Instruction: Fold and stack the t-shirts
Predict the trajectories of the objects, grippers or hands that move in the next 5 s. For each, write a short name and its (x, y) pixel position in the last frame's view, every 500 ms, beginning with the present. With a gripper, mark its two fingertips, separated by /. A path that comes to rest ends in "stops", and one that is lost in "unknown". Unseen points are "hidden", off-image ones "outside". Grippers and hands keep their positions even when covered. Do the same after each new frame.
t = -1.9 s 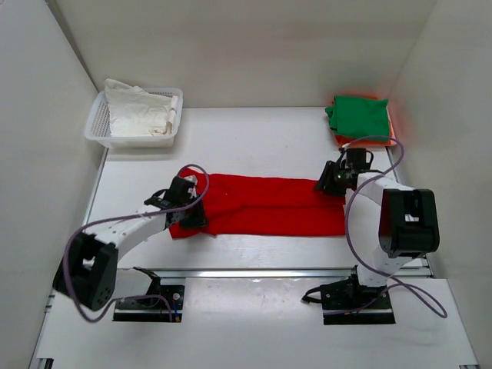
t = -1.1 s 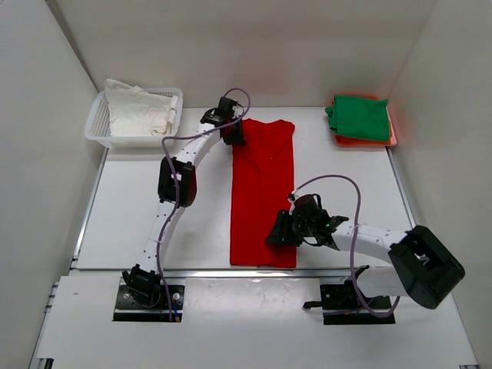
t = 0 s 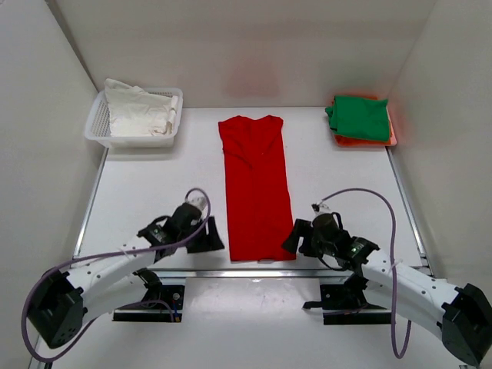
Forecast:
red t-shirt: (258, 189) (258, 190) (258, 192) (254, 169) (254, 164) (254, 164) (254, 164) (250, 178) (248, 197) (246, 181) (244, 167)
robot's left gripper: (208, 247)/(224, 245) (229, 258)/(243, 256) (235, 256)/(235, 256) (231, 188)/(231, 188) (224, 169)/(231, 165) (219, 192)/(230, 187) (219, 204)/(230, 199) (221, 211)/(221, 211) (220, 240)/(220, 240) (217, 164)/(217, 164) (206, 148)/(213, 140)
robot's right gripper: (283, 244)/(297, 247) (281, 249)/(292, 253) (291, 262)/(291, 262) (286, 199)/(286, 199) (278, 160)/(285, 163) (285, 186)/(298, 192) (279, 201)/(290, 207) (282, 216)/(282, 216) (285, 245)/(285, 245) (280, 160)/(280, 160) (267, 133)/(275, 137)

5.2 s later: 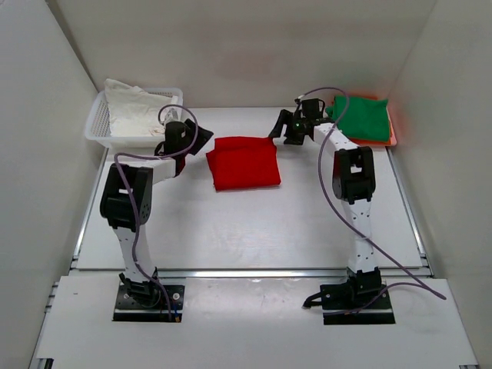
red t-shirt: (244, 163) (244, 163) (243, 164) (266, 144) (311, 125) (327, 125) (338, 105) (362, 97) (361, 105) (361, 96) (363, 98)
robot's left gripper: (204, 140)/(212, 132) (225, 165)/(233, 158) (224, 166)/(232, 159) (217, 168)/(224, 160) (212, 166)/(220, 158) (212, 172)/(219, 165) (210, 176)/(218, 169) (209, 178)/(218, 171) (213, 185)/(222, 178) (213, 187)/(222, 180) (217, 185)/(226, 178)
robot's right gripper: (271, 135)/(283, 140) (270, 155)/(287, 160) (248, 159)/(255, 164) (263, 137)/(263, 137) (334, 125)/(336, 126) (334, 124)/(336, 124) (343, 97)/(345, 96) (372, 107)/(374, 107) (367, 108)/(369, 108) (363, 86)/(366, 86) (375, 96)/(377, 96)

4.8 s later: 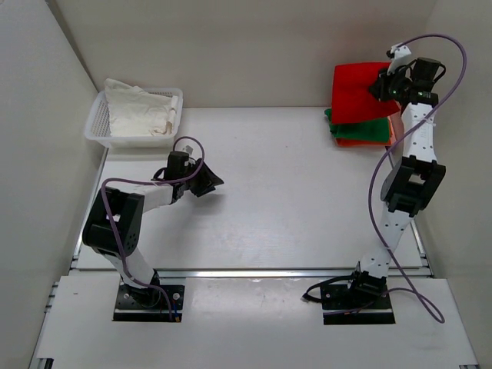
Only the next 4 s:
red t-shirt: (363, 92) (365, 108) (364, 111) (366, 111) (374, 112) (375, 113) (376, 115) (375, 116) (370, 115)
robot's left gripper: (214, 188)/(223, 181) (218, 185)/(227, 178) (219, 189)/(228, 182) (219, 192)/(227, 185) (217, 194)/(225, 187) (217, 194)/(225, 187) (218, 196)/(226, 189) (216, 197)/(225, 190) (208, 200)/(224, 189)
robot's right gripper: (371, 87)/(373, 86) (372, 114)/(376, 114) (366, 104)/(386, 101) (348, 94)/(367, 89) (329, 125)/(342, 123) (342, 121)/(342, 121) (345, 114)/(345, 114) (344, 118)/(344, 118) (335, 119)/(361, 119)

